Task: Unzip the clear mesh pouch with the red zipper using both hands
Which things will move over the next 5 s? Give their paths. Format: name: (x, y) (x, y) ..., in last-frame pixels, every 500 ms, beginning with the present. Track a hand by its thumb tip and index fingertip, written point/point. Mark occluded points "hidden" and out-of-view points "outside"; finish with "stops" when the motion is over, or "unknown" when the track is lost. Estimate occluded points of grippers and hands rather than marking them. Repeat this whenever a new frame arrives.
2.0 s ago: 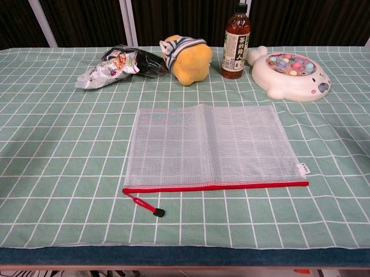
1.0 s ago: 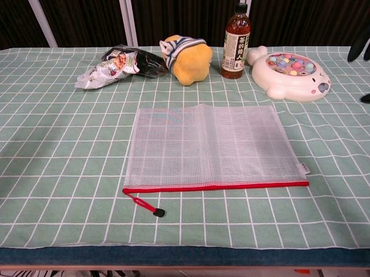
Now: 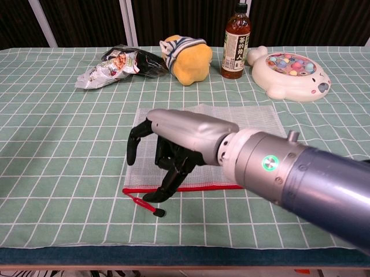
clear mesh pouch with red zipper: (212, 149) (212, 149) (212, 149) (212, 149) (212, 149) (212, 149) (213, 149) (215, 145) (224, 133) (228, 126) (227, 126)
left robot hand: outside outside outside outside outside outside outside outside outside (69, 33)/(87, 0) (97, 58)/(118, 24)
right robot hand: (143, 198)/(131, 164) (137, 220)/(129, 188) (142, 214)/(143, 195) (144, 210)/(147, 198) (147, 208)/(150, 202) (150, 202)/(151, 200) (151, 192)/(150, 189) (150, 149)/(150, 147) (148, 85)/(147, 82) (139, 50)/(137, 46) (134, 47)/(132, 42)

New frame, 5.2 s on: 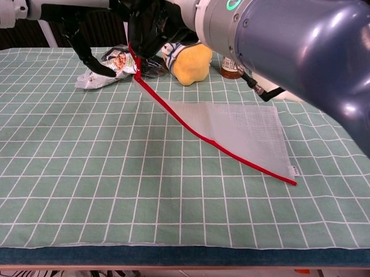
clear mesh pouch with red zipper: (227, 126) (227, 126) (227, 127) (227, 128) (227, 128) (226, 123) (217, 111) (205, 95) (195, 80) (174, 63) (177, 54)
left robot hand: (115, 74)/(139, 40) (124, 90)/(144, 66) (132, 90)/(144, 76) (137, 87)/(144, 79) (140, 88)/(145, 80) (141, 76)/(145, 68) (142, 49)/(145, 39) (143, 23)/(145, 15) (145, 2)/(146, 0) outside (88, 1)/(94, 0)
right robot hand: (134, 47)/(132, 43) (135, 47)/(133, 43) (138, 46)/(137, 42) (139, 47)/(138, 43) (139, 48)/(138, 44) (141, 45)/(141, 41) (163, 43)/(162, 44) (186, 49)/(186, 55) (202, 59)/(203, 70) (242, 54)/(242, 64) (294, 35)/(293, 41)

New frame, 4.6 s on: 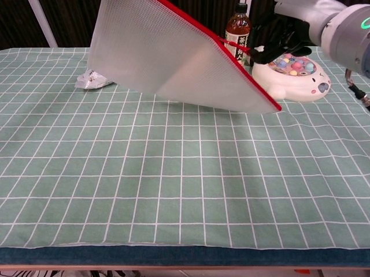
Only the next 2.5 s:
clear mesh pouch with red zipper: (171, 61) (178, 52) (177, 51) (206, 123) (218, 154) (219, 155)
left robot hand: outside (88, 1)/(94, 0) (82, 6)/(87, 0) (84, 35)/(89, 0) (50, 69)/(66, 8) outside
right robot hand: (251, 53)/(250, 62) (305, 31)/(304, 36) (325, 25)/(324, 28) (327, 42)/(326, 8) (344, 58)/(353, 10) outside

